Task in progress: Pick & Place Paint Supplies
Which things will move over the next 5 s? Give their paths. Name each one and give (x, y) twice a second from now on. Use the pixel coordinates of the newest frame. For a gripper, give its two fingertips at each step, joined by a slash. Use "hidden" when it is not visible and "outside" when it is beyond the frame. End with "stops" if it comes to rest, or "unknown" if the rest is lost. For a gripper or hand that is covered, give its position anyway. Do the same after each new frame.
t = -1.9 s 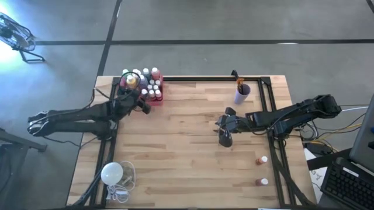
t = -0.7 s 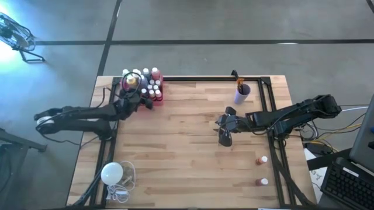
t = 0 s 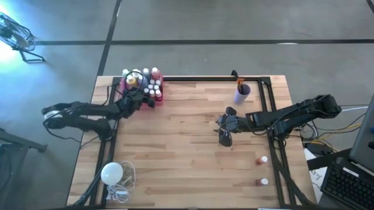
robot's left gripper: (145, 90)/(149, 92) (145, 90)/(149, 92) (143, 89)/(150, 92) (146, 85)/(152, 88) (162, 97)/(164, 103) (176, 108)/(177, 116) (179, 110)/(181, 117) stops
robot's right gripper: (214, 130)/(216, 123) (214, 130)/(215, 124) (214, 130)/(215, 124) (214, 130)/(215, 123) (215, 130)/(216, 124) (240, 132)/(243, 127) (260, 154)/(262, 151) (264, 161)/(270, 154) (261, 163)/(267, 156) stops

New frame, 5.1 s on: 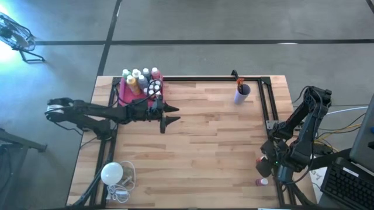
small orange-red paint bottle: (261, 160) (259, 158) (236, 150) (215, 145) hidden hidden hidden hidden hidden (202, 142) (202, 142)
robot's left gripper: (179, 110)/(180, 117) (179, 110)/(180, 117) (179, 110)/(180, 118) (179, 110)/(180, 118) (179, 111)/(180, 118) (179, 111)/(180, 118) (179, 111)/(180, 118) (179, 111)/(180, 118) (178, 112)/(180, 119) (185, 124)/(186, 132) (194, 133)/(194, 142)
robot's right gripper: (262, 161)/(266, 157) (260, 160)/(263, 156) (240, 151)/(241, 147) (218, 145)/(218, 140) (207, 144)/(206, 140) (202, 142)/(201, 138) (202, 143)/(202, 139) (203, 145)/(201, 137) (209, 139)/(210, 131) (220, 132)/(222, 124) (221, 132)/(223, 125)

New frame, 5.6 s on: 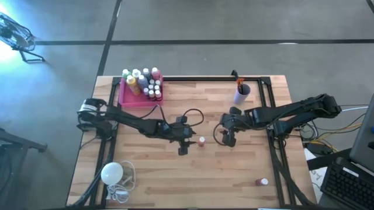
robot's left gripper: (195, 133)/(196, 142) (201, 136)/(201, 144) (202, 134)/(202, 143) stops

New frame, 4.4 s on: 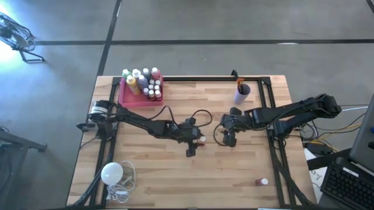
small orange-red paint bottle: (202, 141) (202, 141) (202, 140) (201, 139) (193, 133) (175, 115) (158, 106) (140, 96) (136, 93) (137, 93) (139, 93)
robot's left gripper: (204, 136)/(204, 144) (204, 135)/(205, 143) (204, 135)/(204, 142) (204, 136)/(204, 141) (196, 128)/(197, 133) (174, 109)/(177, 114) (151, 98)/(155, 102) (139, 91)/(143, 94) (133, 89)/(137, 90) (135, 89)/(139, 90) (137, 89)/(141, 91)

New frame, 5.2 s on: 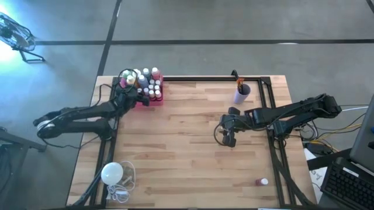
robot's left gripper: (138, 90)/(142, 91) (139, 89)/(144, 91) (139, 89)/(145, 91) (140, 84)/(146, 87) (146, 80)/(152, 83) (160, 92)/(164, 98) (169, 100)/(173, 105) (173, 103)/(176, 108) stops
robot's right gripper: (220, 132)/(221, 126) (220, 132)/(221, 126) (220, 132)/(221, 126) (220, 132)/(221, 126) (222, 134)/(223, 128) (234, 137)/(235, 133) (254, 154)/(254, 153) (262, 170)/(264, 168) (263, 177)/(267, 175) (261, 185)/(267, 181) (262, 182)/(267, 178)

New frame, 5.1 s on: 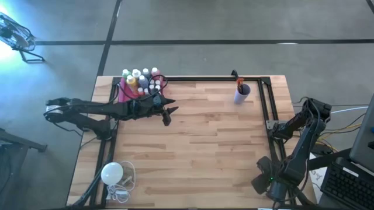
robot's right gripper: (262, 180)/(267, 177) (263, 180)/(267, 177) (263, 183)/(268, 179) (265, 183)/(270, 180) (267, 184)/(272, 181) (267, 186)/(272, 182) (268, 185)/(271, 182) (259, 178)/(262, 174) (238, 158)/(239, 154) (218, 143)/(218, 138) (203, 140)/(202, 136)

